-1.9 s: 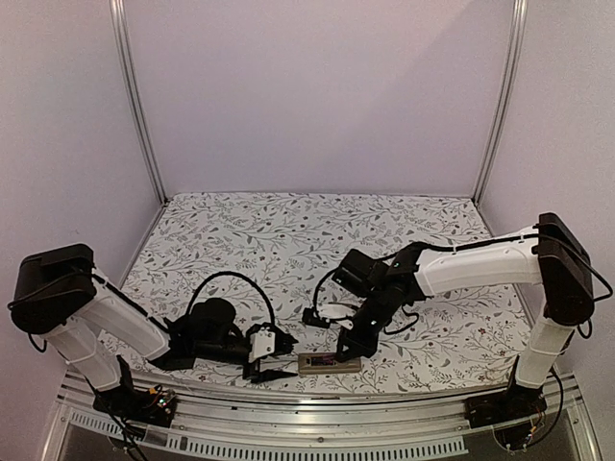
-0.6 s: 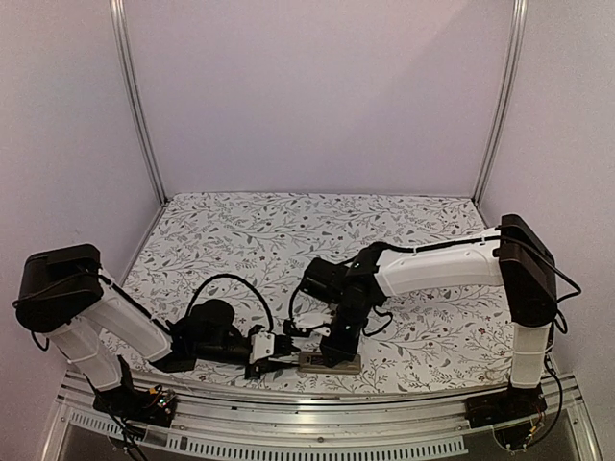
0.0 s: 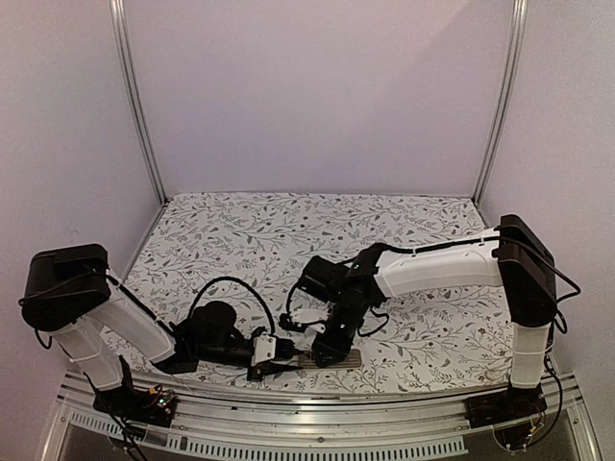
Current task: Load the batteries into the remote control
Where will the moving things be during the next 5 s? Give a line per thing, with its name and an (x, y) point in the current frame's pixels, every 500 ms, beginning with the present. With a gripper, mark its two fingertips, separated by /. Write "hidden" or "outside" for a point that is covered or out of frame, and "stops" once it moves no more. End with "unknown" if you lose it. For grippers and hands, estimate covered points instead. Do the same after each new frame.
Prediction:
robot's left gripper: (302, 354)/(302, 368) (304, 353)/(303, 367) (321, 346)/(321, 359) (327, 352)/(327, 361) (325, 353)/(325, 361) (326, 347)/(322, 361) (314, 333)/(302, 365) (308, 340)/(300, 367) (309, 346)/(306, 370) stops
robot's right gripper: (319, 366)/(324, 356) (311, 354)/(315, 343) (348, 375)/(356, 341) (337, 375)/(344, 344) (335, 379)/(341, 355) (333, 378)/(338, 356) (332, 374)/(338, 346) (344, 345)/(355, 339) (357, 373)/(369, 373) (353, 378)/(358, 378) (355, 361)/(360, 362)

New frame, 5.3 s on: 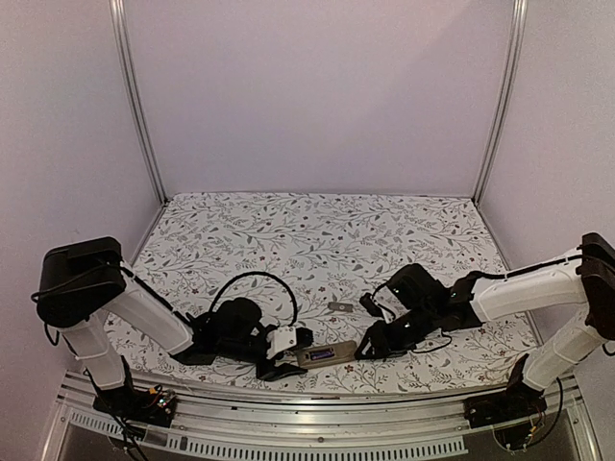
robot's right gripper: (356, 356)/(366, 356) (330, 350)/(336, 350) (329, 351)/(334, 350) (329, 354)/(332, 354) (331, 355)/(331, 355) (330, 354)/(330, 354) (318, 353)/(319, 352) (319, 341)/(324, 340) (330, 349)/(337, 348) (332, 354)/(335, 353) (331, 354)/(334, 354)

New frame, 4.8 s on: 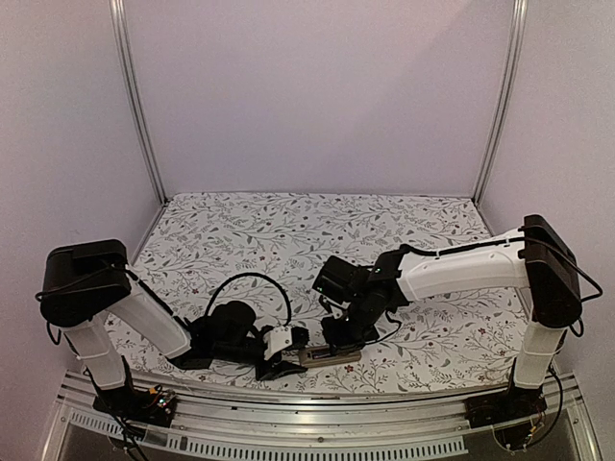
robot's left gripper: (303, 349)/(306, 368) (303, 350)/(305, 369) (303, 350)/(305, 369) (303, 350)/(305, 369) (303, 350)/(305, 369) (302, 335)/(300, 374) (278, 300)/(286, 335) (267, 297)/(279, 330) (254, 299)/(266, 332) stops
robot's right gripper: (332, 354)/(334, 353) (331, 354)/(332, 354) (330, 355)/(330, 355) (317, 355)/(317, 355) (325, 331)/(326, 330) (336, 279)/(358, 266) (327, 304)/(338, 284) (316, 282)/(330, 275) (317, 292)/(327, 291) (326, 301)/(332, 300) (330, 304)/(330, 304)

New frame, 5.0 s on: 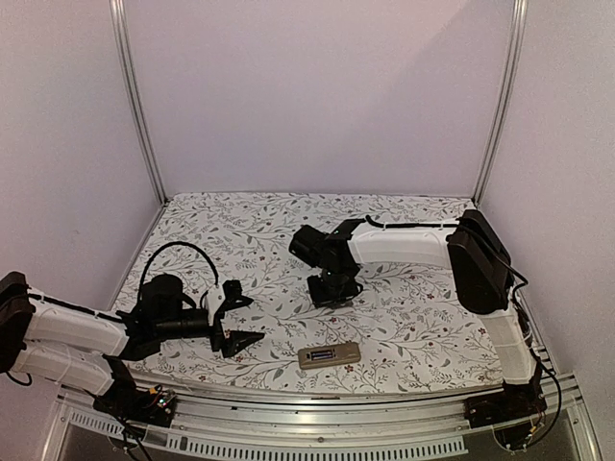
grey battery cover: (340, 304) (323, 292) (301, 288) (287, 302) (287, 296) (284, 287) (279, 260) (275, 214) (274, 207) (276, 206) (281, 211)
robot's left gripper: (251, 301)/(263, 335) (252, 297)/(263, 332) (273, 256)/(275, 303) (285, 287)/(278, 311) (287, 298)/(287, 298) (286, 294)/(286, 295) (284, 265)/(284, 265) (278, 225)/(278, 225) (278, 220)/(278, 220) (279, 219)/(280, 220) (276, 215)/(288, 232)
robot's right gripper: (330, 304)/(330, 304) (316, 292)/(316, 292) (291, 274)/(291, 274) (283, 300)/(283, 300) (284, 295)/(284, 295) (278, 288)/(279, 281) (283, 264)/(301, 232) (278, 218)/(310, 199) (262, 217)/(285, 204) (265, 211)/(279, 204) (266, 213)/(274, 208)

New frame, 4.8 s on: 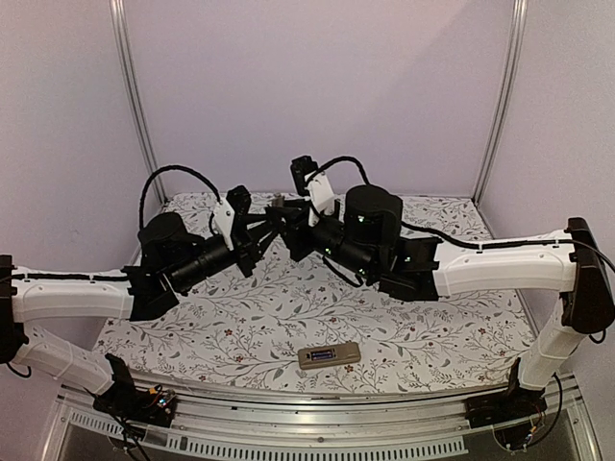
grey battery cover: (278, 205) (288, 223) (310, 314) (318, 354) stops
robot's left gripper: (277, 217)/(284, 224) (268, 228)/(283, 250) (263, 276)/(269, 303) (256, 288)/(263, 315) (256, 286)/(263, 312) (256, 286)/(264, 312) (256, 286)/(264, 312) (256, 286)/(264, 313) (259, 288)/(265, 315) (280, 332)/(284, 362) (286, 341)/(289, 369)
robot's right gripper: (267, 213)/(276, 208) (282, 234)/(289, 227) (313, 326)/(314, 319) (321, 368)/(321, 361) (314, 357)/(314, 349) (320, 359)/(320, 351) (322, 358)/(321, 350) (322, 361)/(321, 349) (309, 350)/(309, 334) (335, 338)/(335, 338) (326, 339)/(326, 339)

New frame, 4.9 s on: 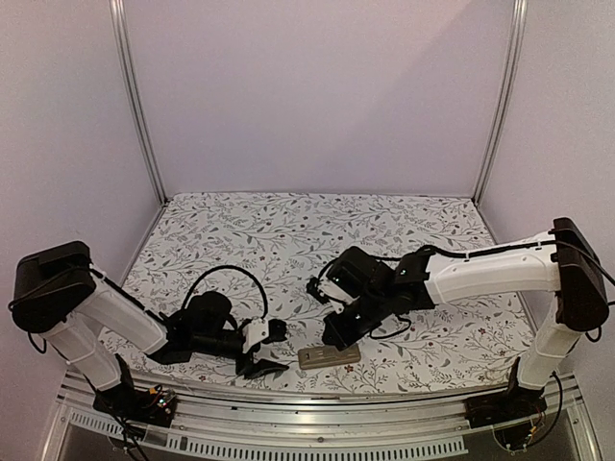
robot's left gripper: (285, 340)/(288, 368) (289, 337)/(291, 365) (291, 335)/(294, 363) (299, 346)/(299, 372) (301, 344)/(301, 370) (300, 343)/(300, 369) (285, 346)/(285, 374) stops
robot's right gripper: (325, 341)/(325, 341) (324, 353)/(324, 353) (316, 345)/(316, 345) (334, 352)/(334, 352) (323, 353)/(323, 353) (311, 349)/(325, 329) (338, 374)/(334, 346) (336, 364)/(332, 345) (331, 357)/(329, 347) (331, 356)/(330, 349) (331, 362)/(327, 338)

